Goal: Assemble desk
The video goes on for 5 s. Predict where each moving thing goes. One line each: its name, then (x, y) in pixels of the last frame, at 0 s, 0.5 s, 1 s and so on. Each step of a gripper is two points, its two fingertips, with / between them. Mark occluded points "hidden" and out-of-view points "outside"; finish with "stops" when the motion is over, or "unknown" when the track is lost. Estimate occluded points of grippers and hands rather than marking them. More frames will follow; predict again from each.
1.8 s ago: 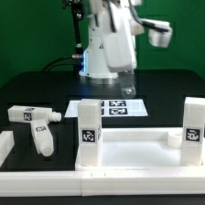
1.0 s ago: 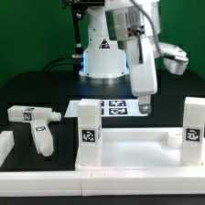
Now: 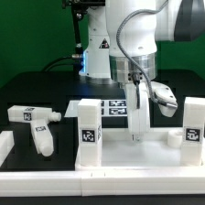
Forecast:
white desk top with attached legs: (140, 148) (140, 146) (135, 123) (142, 122) (157, 114) (151, 110) (131, 108) (122, 114) (122, 125) (127, 130) (132, 135)
gripper: (136, 128)/(139, 140) (137, 133)/(138, 135) (123, 111)/(124, 111) (116, 111)/(118, 111) (117, 112)/(120, 112) (102, 114)/(105, 114) (99, 117)/(101, 116) (96, 130)/(97, 129) (116, 140)/(115, 138) (119, 150)/(119, 149) (134, 158)/(133, 156)

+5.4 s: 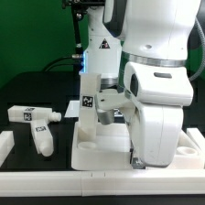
white desk top with attached legs: (136, 138) (139, 140) (141, 142) (139, 144) stops
gripper: (136, 164)/(135, 162) (140, 167)/(139, 166) (139, 169)/(139, 167) (136, 168)/(135, 153) (130, 157)/(130, 134) (84, 144)/(102, 124) (81, 140)/(112, 126) (20, 120)/(54, 106) (12, 120)/(44, 106) (18, 119)/(48, 107) (29, 132)/(57, 120)

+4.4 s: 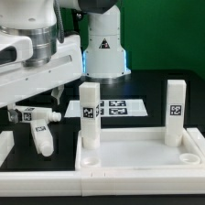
white desk top with attached legs: (138, 145) (138, 145) (138, 145) (138, 145) (138, 145) (139, 143) (141, 139) (141, 140) (140, 145) stops
white threaded desk leg: (42, 136) (43, 136) (43, 136) (45, 132) (52, 116) (64, 100) (82, 95) (75, 98) (76, 97) (81, 103) (86, 114)
gripper: (18, 119)/(49, 107) (26, 128)/(55, 116) (27, 143)/(54, 131) (33, 139)/(46, 134) (48, 108)/(56, 103) (58, 106)/(63, 101) (79, 99)/(79, 95) (74, 101)/(71, 97) (74, 101)/(70, 97) (86, 103)/(80, 99) (93, 117)/(85, 114)

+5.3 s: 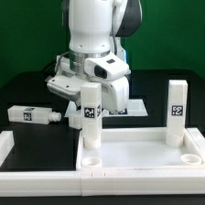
gripper: (93, 118)/(82, 114) (93, 107)/(79, 96) (84, 99)/(80, 87) (60, 96)/(75, 84) (57, 98)/(77, 87) (58, 98)/(85, 93) (58, 96)/(82, 95) (61, 97)/(82, 97) (68, 102)/(89, 102) (70, 102)/(89, 104) (73, 105)/(92, 107)

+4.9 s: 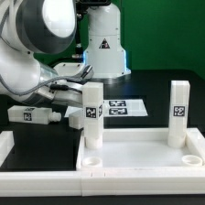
white threaded desk leg: (87, 115) (87, 115) (87, 115) (86, 111) (82, 99) (91, 84) (108, 66) (110, 62) (114, 60) (132, 64) (147, 71)
gripper: (73, 105)/(93, 107) (74, 105)/(92, 108) (80, 107)/(97, 114) (81, 109)/(97, 116) (82, 104)/(89, 107) (98, 64)/(106, 64) (107, 66)/(117, 66) (108, 62)/(119, 61) (110, 61)/(125, 59) (125, 66)/(141, 63) (112, 75)/(131, 74)

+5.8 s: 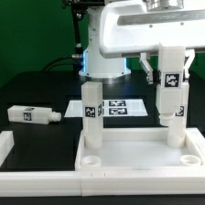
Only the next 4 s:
white threaded desk leg: (170, 82) (186, 90) (202, 98) (203, 104) (199, 111) (195, 118) (194, 122) (197, 124) (196, 127)
gripper: (159, 83)/(178, 82) (203, 92)/outside (201, 98)/outside (195, 103)/outside (184, 111)/(203, 110) (184, 118)/(203, 118) (184, 121)/(203, 121) (186, 122)/(203, 122) (176, 123)/outside

